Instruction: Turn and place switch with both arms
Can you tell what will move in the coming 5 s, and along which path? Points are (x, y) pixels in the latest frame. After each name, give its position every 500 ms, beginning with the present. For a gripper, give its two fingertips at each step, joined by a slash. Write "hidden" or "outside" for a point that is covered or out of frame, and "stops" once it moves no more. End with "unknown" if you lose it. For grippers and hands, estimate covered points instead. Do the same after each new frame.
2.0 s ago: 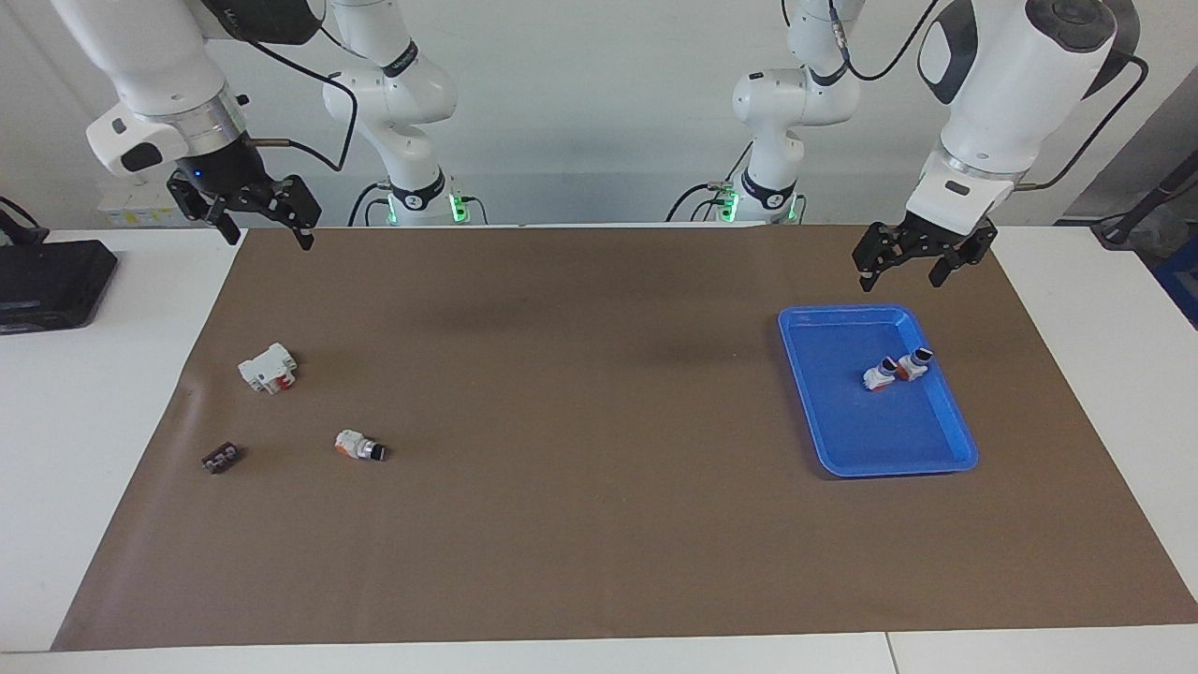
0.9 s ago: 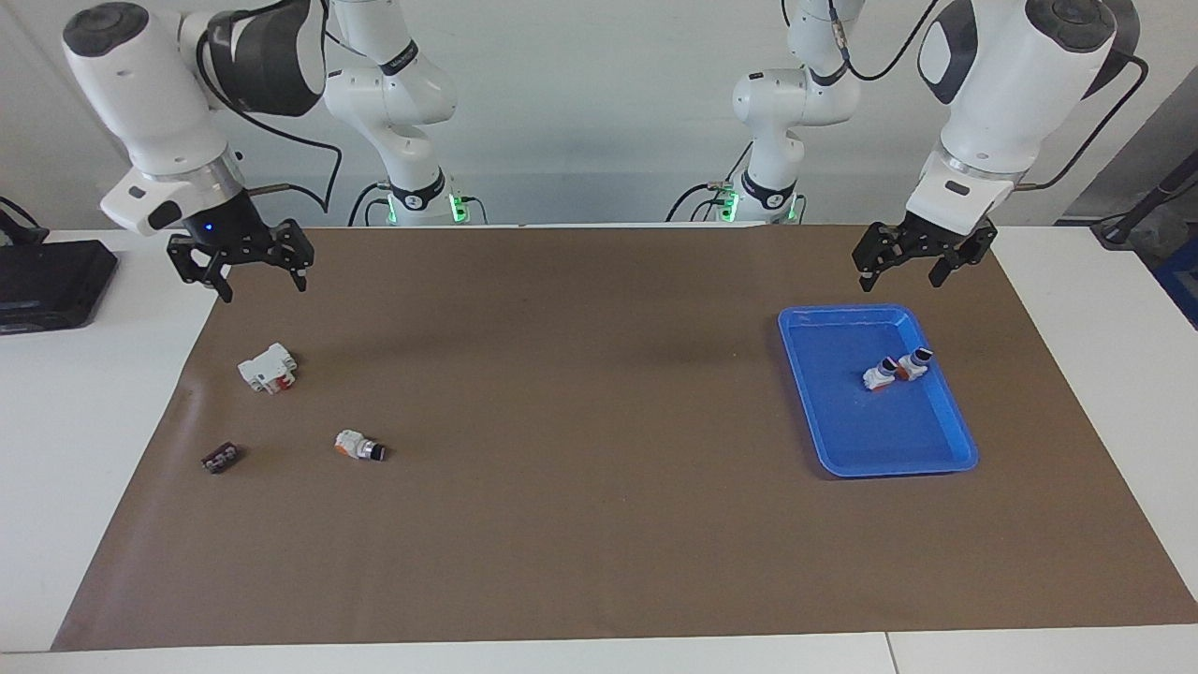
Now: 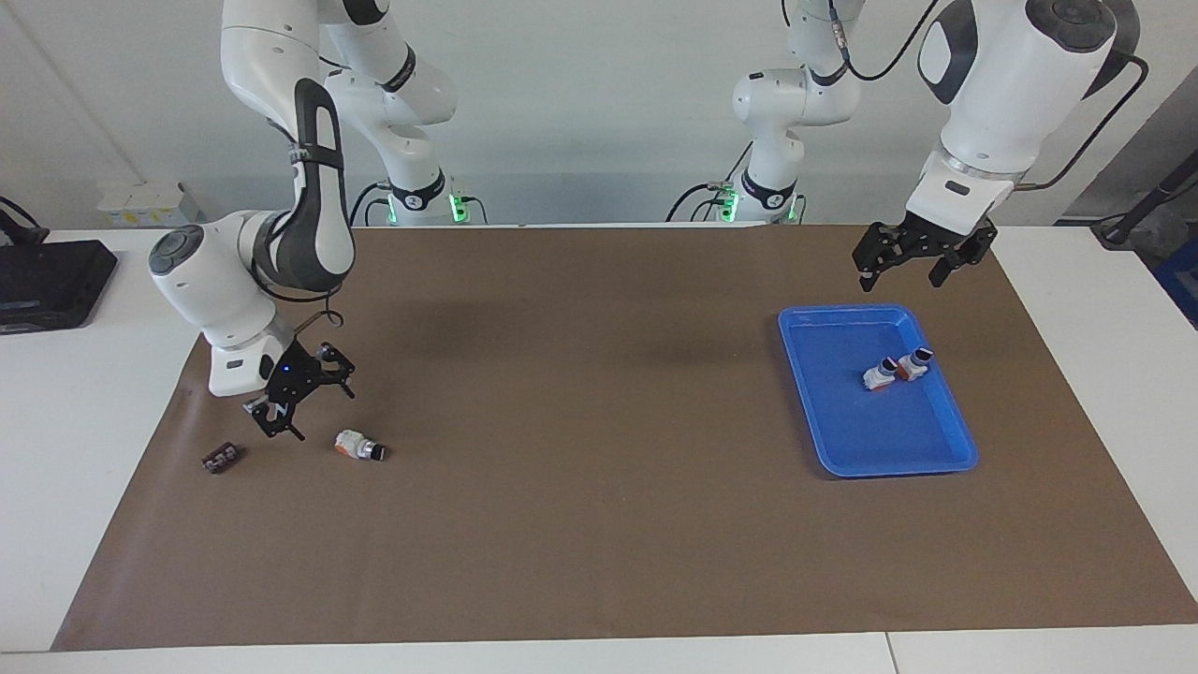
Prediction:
white and orange switch with black knob: (359, 446) (359, 446) (359, 446) (359, 446) (386, 431) (507, 373) (612, 309) (660, 247) (682, 239) stops
robot's left gripper: (869, 286)/(933, 281) (869, 286)/(933, 281) (869, 286)/(933, 281) (869, 286)/(933, 281) (869, 286)/(933, 281) (869, 286)/(933, 281) (860, 277)/(925, 273) (837, 263)/(902, 262) (791, 245)/(841, 256) (758, 233)/(779, 248) (744, 228)/(759, 241)
robot's right gripper: (303, 438)/(349, 400) (322, 450)/(366, 411) (337, 458)/(378, 420) (347, 458)/(373, 435) (377, 447)/(388, 432) (501, 392)/(508, 373) (608, 327)/(613, 308) (659, 271)/(663, 253) (673, 268)/(678, 252) stops

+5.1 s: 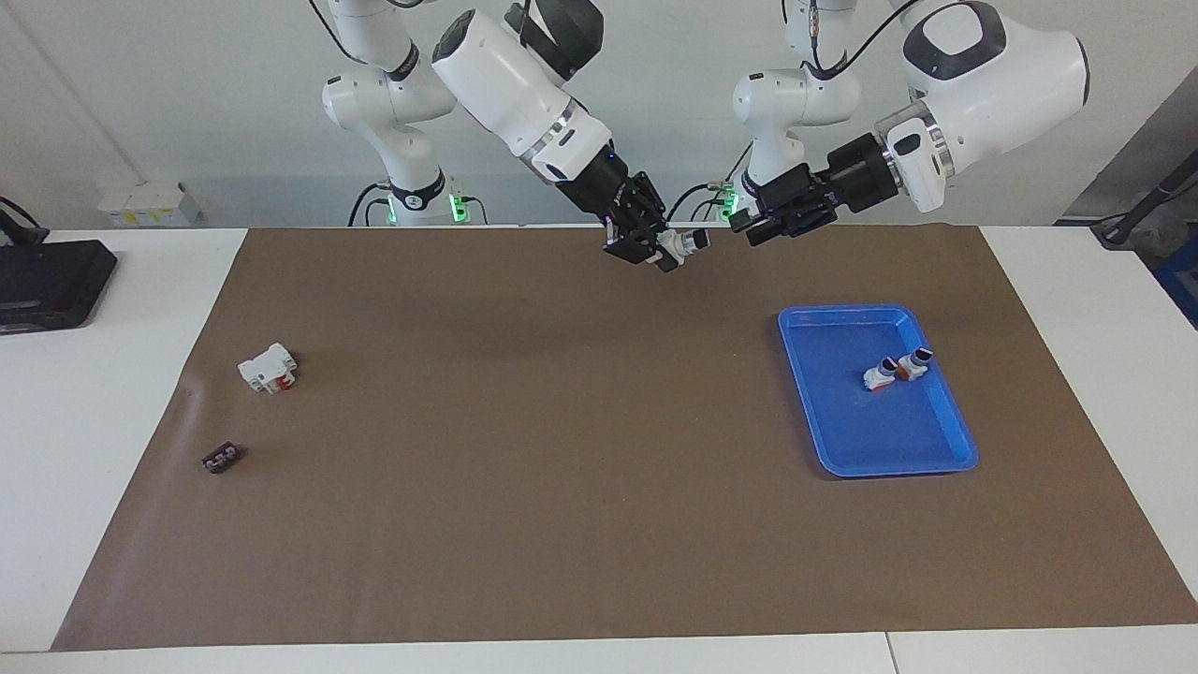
robot's left gripper: (735, 226)/(751, 239) (690, 224)/(708, 236) (692, 232)/(703, 239) (693, 237)/(700, 241) (695, 238)/(698, 240) (694, 239)/(697, 241) (693, 241)/(696, 242) (695, 243)/(696, 241) (699, 242)/(698, 238) (703, 244)/(700, 238) (707, 249)/(702, 243)

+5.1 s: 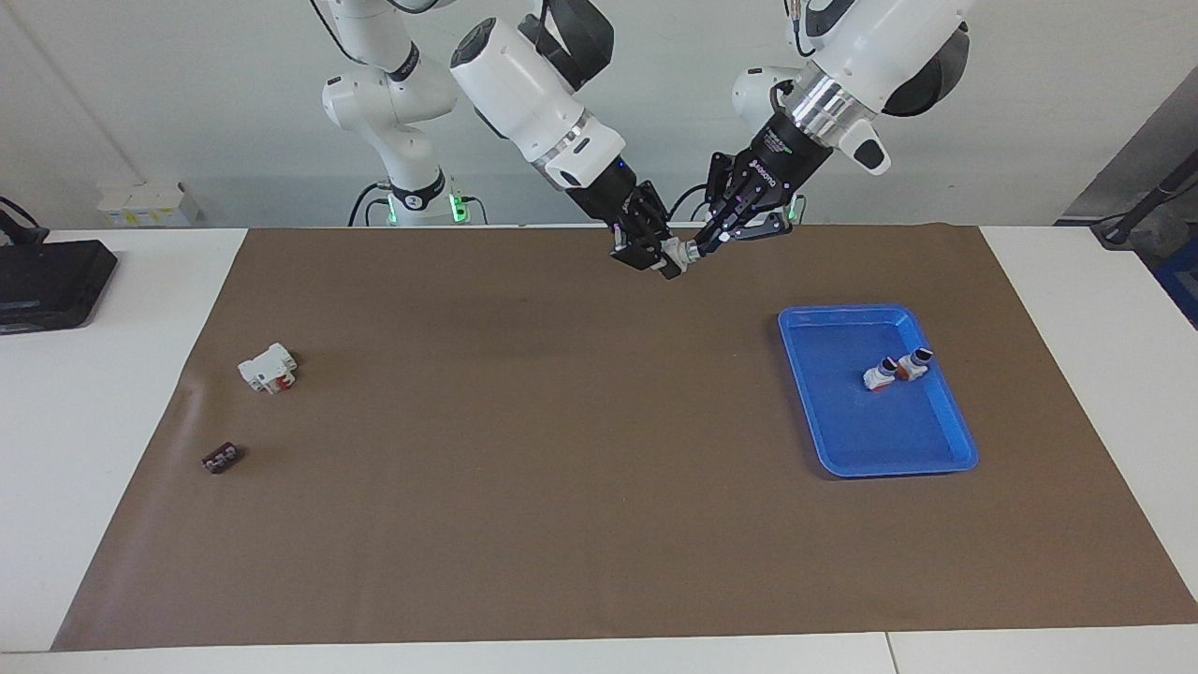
white and orange switch with black knob: (683, 253) (690, 267) (709, 291) (766, 312) (836, 332) (857, 364) (864, 381) (855, 386) stops
robot's left gripper: (707, 249)/(702, 243) (707, 250)/(702, 244) (733, 276)/(728, 271) (785, 298)/(781, 293) (855, 318)/(854, 314) (874, 354)/(875, 350) (872, 369)/(874, 366) (872, 377)/(883, 366) (863, 370)/(893, 353) (862, 328)/(905, 321) (889, 269)/(937, 265)
robot's right gripper: (677, 275)/(680, 260) (677, 276)/(681, 260) (659, 270)/(677, 226) (509, 341)/(549, 290) (414, 366)/(472, 327) (352, 354)/(425, 335) (276, 299)/(352, 294) (215, 255)/(286, 257) (234, 247)/(300, 252) stops

